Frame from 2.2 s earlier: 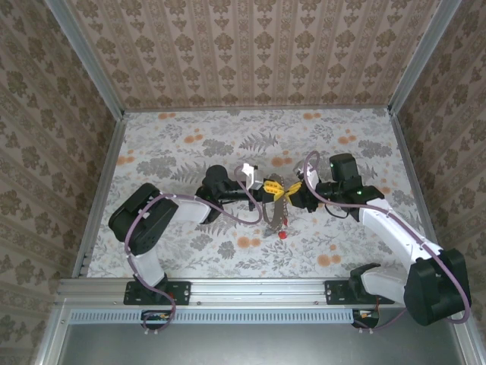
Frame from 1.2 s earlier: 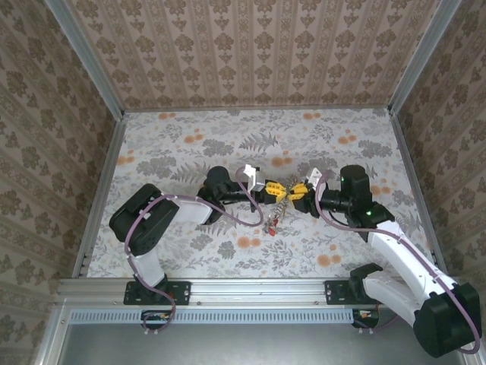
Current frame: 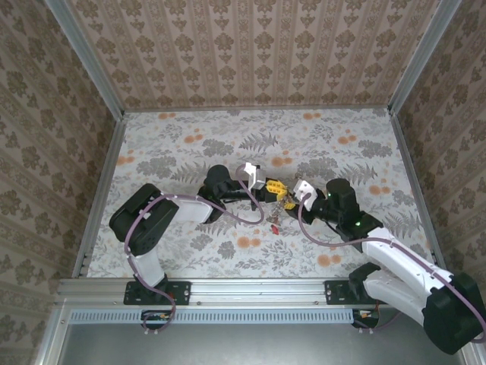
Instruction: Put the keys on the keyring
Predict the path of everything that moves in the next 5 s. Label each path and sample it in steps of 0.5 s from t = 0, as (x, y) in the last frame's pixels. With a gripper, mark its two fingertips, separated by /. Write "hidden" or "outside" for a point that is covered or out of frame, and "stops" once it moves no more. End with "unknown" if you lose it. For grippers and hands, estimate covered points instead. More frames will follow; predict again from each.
large metal keyring plate: (286, 198) (287, 198) (287, 198) (288, 198) (287, 198) (287, 198) (287, 197) (287, 197) (285, 196) (284, 196) (285, 188)
key with red tag: (275, 229) (270, 226) (270, 227) (270, 226) (269, 225) (269, 225) (270, 226) (271, 226) (273, 226) (275, 226) (288, 212)
robot's right gripper: (284, 203)/(289, 194) (286, 206)/(292, 195) (287, 205)/(292, 194) (288, 201)/(291, 195) (289, 201)/(294, 193) (288, 202)/(291, 196) (287, 199)/(288, 198) (292, 193)/(292, 192) (295, 193)/(295, 193) (299, 188)/(299, 187) (294, 178)/(294, 178)

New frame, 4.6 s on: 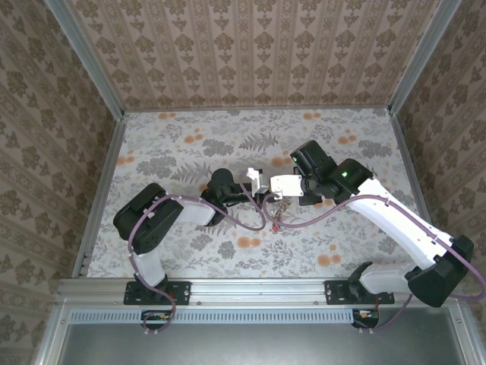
large metal keyring plate: (284, 195) (286, 186) (284, 174) (275, 177) (245, 194) (214, 201) (243, 191) (257, 189) (261, 189) stops
key with red tag: (276, 226) (292, 209) (303, 198) (300, 201) (268, 216) (224, 228) (241, 218) (250, 216) stops
key with blue tag: hidden hidden hidden hidden hidden (204, 220) (221, 211) (230, 207) stops
key with green tag: hidden hidden hidden (254, 170) (224, 188) (194, 193) (229, 176) (246, 168) (253, 170) stops
robot's left gripper: (288, 191)/(288, 191) (280, 186)/(282, 195) (250, 170)/(256, 180) (194, 159)/(211, 165) (146, 176)/(173, 171) (141, 185)/(167, 177) (143, 191)/(167, 180) (144, 196)/(169, 186) (145, 178)/(174, 178) (148, 178)/(177, 183) (151, 180)/(177, 183)
robot's right gripper: (298, 186)/(298, 185) (294, 175)/(294, 174) (292, 159)/(292, 158) (290, 158)/(290, 158) (241, 194)/(241, 193) (221, 188)/(221, 187) (265, 178)/(265, 177) (295, 200)/(296, 194) (296, 170)/(318, 147) (315, 174)/(346, 163) (322, 179)/(349, 175)

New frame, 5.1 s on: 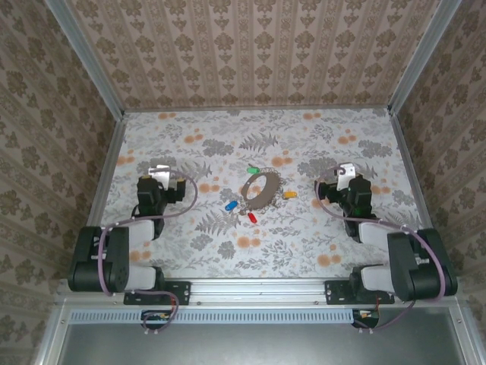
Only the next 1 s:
robot's right gripper: (320, 179)/(346, 175) (322, 172)/(348, 170) (326, 168)/(352, 169)

